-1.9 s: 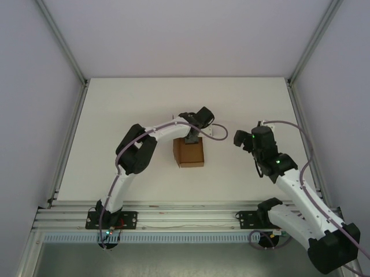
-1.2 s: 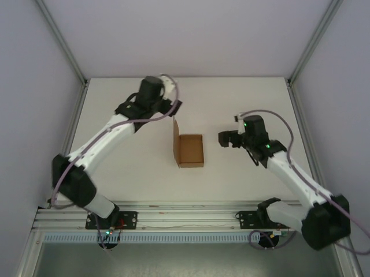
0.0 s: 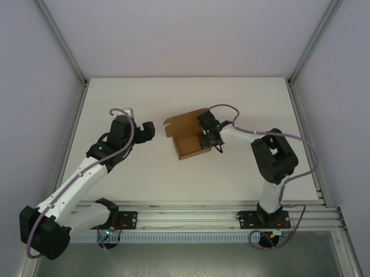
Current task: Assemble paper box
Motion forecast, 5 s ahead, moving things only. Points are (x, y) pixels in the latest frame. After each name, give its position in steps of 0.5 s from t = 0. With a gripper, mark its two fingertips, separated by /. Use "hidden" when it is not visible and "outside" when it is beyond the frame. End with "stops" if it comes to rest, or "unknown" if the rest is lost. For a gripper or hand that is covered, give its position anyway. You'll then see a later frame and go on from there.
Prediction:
brown cardboard box: (188, 134) (188, 136) (188, 136) (188, 136) (188, 131) (190, 126) (192, 125) (192, 128) (190, 135) stops
robot's left gripper: (130, 129)/(151, 126) (148, 131)/(167, 132) (161, 116)/(176, 126) (170, 120)/(175, 126) (173, 122)/(174, 123) (177, 114)/(178, 114) (180, 111)/(180, 111) (182, 121)/(182, 121) (175, 129)/(189, 130) (158, 123)/(177, 121) (171, 132)/(185, 129)
robot's right gripper: (202, 142)/(202, 142) (194, 148)/(207, 147) (198, 128)/(214, 115) (199, 124)/(203, 116) (203, 123)/(203, 122) (201, 116)/(202, 116) (201, 115)/(201, 115) (203, 123)/(203, 123) (202, 129)/(202, 129) (202, 135)/(204, 134) (200, 139)/(205, 137)

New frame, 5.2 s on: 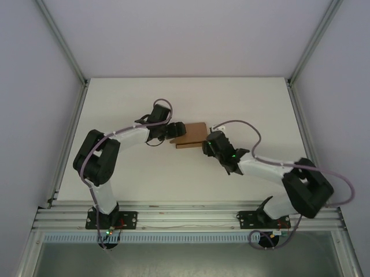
brown cardboard box: (191, 135) (189, 136) (188, 135) (187, 134) (187, 128) (201, 128) (200, 131) (199, 130) (198, 134) (197, 147) (197, 150)
robot's left gripper: (173, 133)/(185, 131) (175, 135)/(180, 133) (173, 134)/(175, 133) (172, 134)/(173, 133) (168, 127)/(176, 123) (180, 127)/(191, 144) (186, 127)/(192, 144) (190, 129)/(192, 136) (187, 138)/(188, 144) (189, 146)/(189, 152) (189, 147)/(189, 153)
robot's right gripper: (202, 144)/(214, 140) (210, 147)/(229, 143) (198, 132)/(214, 134) (189, 131)/(198, 134) (191, 124)/(195, 126) (205, 122)/(209, 127) (202, 125)/(206, 132) (202, 120)/(207, 132) (226, 112)/(243, 118) (215, 134)/(225, 125) (209, 143)/(213, 138)

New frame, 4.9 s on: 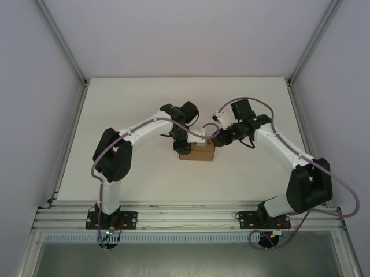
robot's left gripper: (189, 147)/(189, 153) (190, 147)/(189, 153) (189, 146)/(190, 152) (190, 143)/(191, 151) (191, 140)/(193, 151) (182, 132)/(189, 151) (175, 133)/(180, 139) (179, 138)/(179, 138) (181, 138)/(181, 138) (182, 139)/(182, 139) (184, 141)/(184, 141)
robot's right gripper: (209, 140)/(213, 135) (213, 140)/(213, 140) (210, 138)/(210, 137) (210, 135)/(210, 135) (210, 136)/(210, 136) (210, 136)/(210, 136) (209, 137)/(209, 137) (209, 139)/(209, 139) (209, 142)/(210, 142) stops

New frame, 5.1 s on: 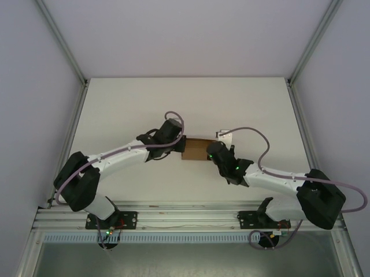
brown cardboard box: (198, 149) (201, 152) (200, 153) (200, 154) (200, 156) stops
robot's left gripper: (184, 142)/(184, 142) (184, 145)/(184, 145) (184, 146)/(184, 146) (183, 147)/(185, 147) (176, 148)/(194, 158) (170, 141)/(188, 145) (178, 154)/(185, 155) (179, 155)/(185, 155) (175, 148)/(183, 148) (175, 155)/(181, 156) (182, 151)/(183, 151)
robot's right gripper: (212, 143)/(212, 143) (210, 149)/(218, 147) (208, 139)/(224, 137) (213, 145)/(225, 145) (213, 145)/(224, 146) (212, 145)/(223, 145) (211, 146)/(221, 146) (211, 146)/(218, 145) stops

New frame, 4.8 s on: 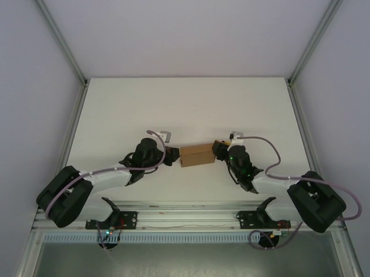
brown cardboard box: (197, 155) (197, 157) (196, 159) (195, 160) (196, 157) (198, 144) (198, 137) stops
robot's left gripper: (181, 152)/(182, 153) (179, 150)/(185, 152) (168, 130)/(187, 133) (134, 128)/(153, 124) (128, 136)/(148, 131) (124, 135)/(144, 129) (124, 137)/(144, 132) (116, 131)/(136, 125) (99, 130)/(120, 124) (105, 131)/(125, 127) (105, 130)/(125, 126)
robot's right gripper: (211, 144)/(218, 143) (213, 144)/(221, 143) (206, 142)/(223, 137) (190, 163)/(190, 141) (190, 163)/(186, 149) (192, 148)/(190, 139) (196, 148)/(192, 129) (201, 149)/(205, 128) (247, 134)/(269, 132) (250, 126)/(270, 128) (251, 126)/(270, 128)

